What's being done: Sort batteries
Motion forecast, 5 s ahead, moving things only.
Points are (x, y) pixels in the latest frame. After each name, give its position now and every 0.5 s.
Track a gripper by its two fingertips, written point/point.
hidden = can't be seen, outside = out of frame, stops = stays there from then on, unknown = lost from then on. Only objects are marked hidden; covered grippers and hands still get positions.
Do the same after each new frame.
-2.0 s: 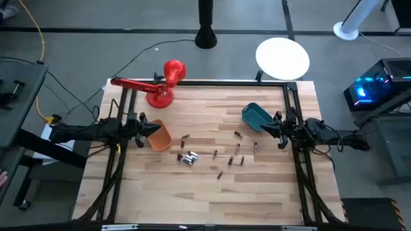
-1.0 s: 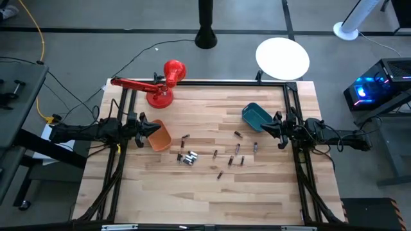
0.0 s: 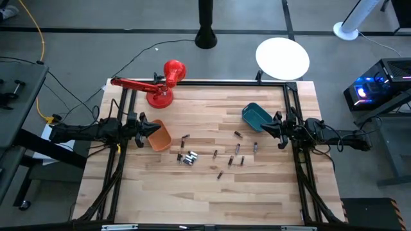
robot's left gripper: (161, 127)/(161, 127) (161, 125)/(161, 125) (148, 108)/(148, 108) (161, 104)/(161, 104) (172, 106)/(172, 106) (178, 105)/(178, 105) (178, 104)/(178, 104) (178, 104)/(178, 104) (178, 105)/(178, 105) (174, 101)/(174, 101) (173, 99)/(173, 99)
robot's right gripper: (260, 126)/(260, 126) (260, 126)/(260, 126) (260, 126)/(260, 126) (268, 112)/(268, 112) (254, 111)/(254, 111) (238, 150)/(238, 150) (254, 149)/(261, 148) (249, 146)/(256, 145) (253, 147)/(257, 146) (252, 129)/(253, 129) (254, 114)/(260, 112)

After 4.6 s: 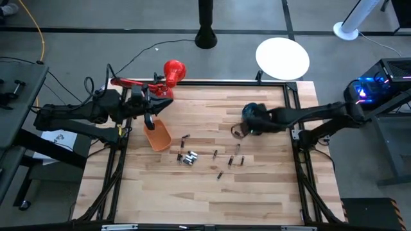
black and copper battery: (187, 164) (187, 164) (187, 164) (187, 164) (187, 164) (187, 164) (187, 164) (187, 164) hidden (186, 165) (184, 172)
robot's left gripper: (173, 99)/(173, 99) (173, 99)/(173, 99) (173, 100)/(173, 100) (174, 101)/(174, 101) (174, 102)/(174, 102) (178, 104)/(178, 104) (189, 136)/(189, 139) (193, 147)/(191, 154) stops
robot's right gripper: (254, 121)/(255, 120) (252, 116)/(259, 114) (237, 147)/(243, 145) (235, 151)/(241, 150) (248, 131)/(249, 131) (258, 115)/(264, 114) (250, 122)/(257, 118) (253, 133)/(261, 129) stops

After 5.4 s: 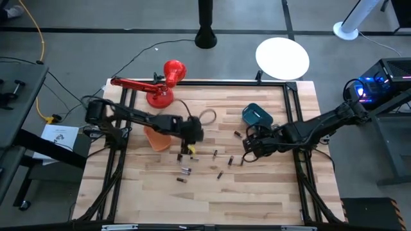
black and copper battery: (215, 153) (215, 153) (215, 153) (215, 153) (215, 153) (215, 153) (215, 153) (217, 153) (227, 149) (236, 145) (243, 142)
black and silver battery: (195, 158) (195, 158) (195, 158) (195, 158) (195, 158) (195, 158) (195, 158) (195, 157) (197, 154) (201, 152) (204, 151)
silver-blue battery: (186, 169) (186, 168) (187, 167) (187, 166) (187, 166) (187, 166) (187, 166) hidden (229, 150) (234, 147) (241, 143)
silver-blue battery: (186, 173) (186, 172) (186, 170) (186, 169) (186, 169) (186, 169) (186, 169) hidden (197, 158) (199, 157) (202, 156)
black and copper battery: (182, 180) (183, 177) (183, 174) (184, 172) (184, 172) (184, 172) hidden hidden hidden hidden hidden
robot's left gripper: (200, 138)/(199, 139) (234, 118)/(234, 119) (253, 114)/(254, 119) (230, 123)/(230, 132) (185, 159)/(182, 168) (182, 164)/(180, 173) (182, 168)/(180, 176) (180, 172)/(180, 173) (191, 149)/(191, 150) (240, 118)/(240, 119) (243, 114)/(244, 121)
robot's right gripper: (246, 138)/(253, 134) (247, 120)/(254, 115) (258, 99)/(265, 95) (258, 104)/(265, 99) (259, 109)/(265, 104) (259, 109)/(266, 104) (259, 108)/(266, 103) (260, 108)/(267, 103) (260, 108)/(267, 103) (262, 101)/(269, 98) (261, 100)/(269, 97)

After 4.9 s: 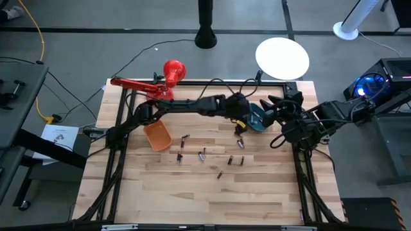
black and copper battery: (238, 135) (238, 135) hidden hidden hidden hidden hidden hidden hidden (251, 111) hidden
black and copper battery: (242, 142) (248, 141) (253, 138) (254, 138) (254, 137) (252, 138) hidden hidden hidden hidden hidden
silver-blue battery: (252, 119) (252, 119) hidden hidden hidden hidden hidden hidden hidden (247, 110) hidden
robot's left gripper: (247, 114)/(249, 120) (223, 128)/(224, 135) (196, 124)/(198, 130) (193, 121)/(196, 127) (189, 111)/(191, 119) (188, 106)/(190, 113) stops
robot's right gripper: (261, 100)/(269, 97) (252, 124)/(259, 118) (239, 131)/(244, 126) (236, 137)/(241, 132) (242, 124)/(243, 122) (253, 119)/(259, 116) (256, 141)/(264, 135) (254, 143)/(261, 138) (252, 131)/(260, 126) (250, 144)/(258, 139) (249, 138)/(250, 138)

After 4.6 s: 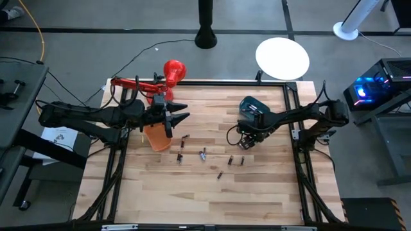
black and copper battery: (242, 160) (242, 160) (242, 160) (242, 160) (242, 160) hidden hidden hidden (252, 113) stops
robot's left gripper: (188, 106)/(190, 113) (188, 106)/(190, 113) (188, 106)/(190, 113) (188, 106)/(190, 113) (188, 106)/(190, 113) (188, 108)/(190, 115) (188, 107)/(190, 114) (188, 109)/(190, 116) (188, 113)/(190, 120) (188, 119)/(189, 126) (187, 119)/(188, 126)
robot's right gripper: (250, 144)/(258, 139) (247, 130)/(248, 130) (254, 114)/(257, 112) (247, 147)/(255, 143) (239, 159)/(248, 159) (250, 153)/(251, 153) (258, 108)/(259, 109) (243, 122)/(250, 120) (227, 156)/(234, 156) (228, 159)/(235, 160) (249, 132)/(250, 132)

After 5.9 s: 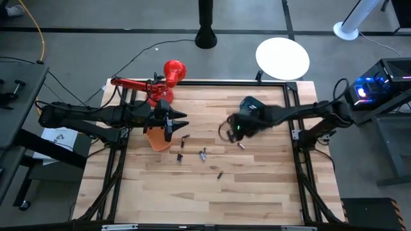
black and copper battery: (220, 175) (220, 175) hidden hidden hidden hidden hidden hidden hidden (255, 117) (252, 118)
black and copper battery: (182, 144) (182, 144) (182, 144) (182, 144) (182, 144) hidden hidden hidden (189, 153) (192, 156) (194, 158)
robot's left gripper: (187, 116)/(189, 122) (187, 119)/(188, 125) (186, 123)/(187, 129) (185, 123)/(186, 130) (184, 122)/(186, 128) (183, 128)/(186, 134) (184, 132)/(186, 138) (198, 129)/(198, 130) (223, 116)/(223, 116) (212, 117)/(212, 117) (202, 128)/(202, 129)
robot's right gripper: (235, 138)/(242, 135) (219, 172)/(227, 172) (224, 174)/(227, 174) (256, 129)/(256, 129) (255, 110)/(261, 111) (248, 109)/(255, 108) (247, 112)/(254, 111) (251, 112)/(258, 111) (272, 107)/(276, 107) (267, 101)/(267, 101) (247, 111)/(247, 111)

